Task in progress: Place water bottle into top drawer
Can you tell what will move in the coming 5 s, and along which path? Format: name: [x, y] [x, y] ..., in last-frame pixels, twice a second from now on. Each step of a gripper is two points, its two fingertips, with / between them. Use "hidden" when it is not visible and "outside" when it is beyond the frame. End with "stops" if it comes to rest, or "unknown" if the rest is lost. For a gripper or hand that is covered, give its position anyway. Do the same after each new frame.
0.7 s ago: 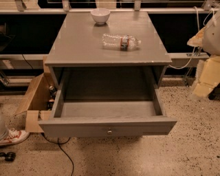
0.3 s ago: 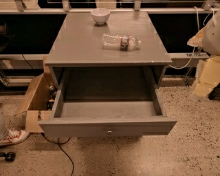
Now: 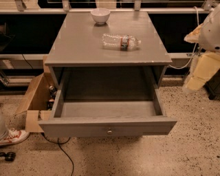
clear plastic water bottle: [121, 42] [121, 42] [121, 42] [121, 42] [121, 42] [121, 42] [121, 42] [117, 45] [118, 43] [121, 45] [119, 55]
robot gripper: [186, 92]/[184, 84] [170, 76]/[169, 69] [159, 67]/[159, 61] [147, 59]/[148, 53] [130, 49]/[131, 43] [117, 44]/[119, 38] [107, 47]/[110, 41] [102, 50]/[106, 41] [106, 47]/[108, 39] [111, 47]/[113, 40] [108, 57]/[112, 50]

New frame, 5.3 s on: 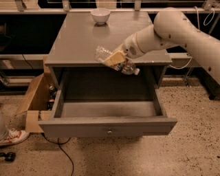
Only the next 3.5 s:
clear plastic water bottle: [116, 62] [119, 74] [120, 87] [118, 95] [117, 98] [119, 97] [115, 99] [111, 102]
robot gripper: [106, 64]/[109, 56] [108, 76]/[111, 68] [109, 88]/[112, 81] [107, 95]/[111, 89] [107, 98]/[110, 91] [108, 97]/[111, 90] [110, 98]/[112, 92] [110, 100]/[112, 95]

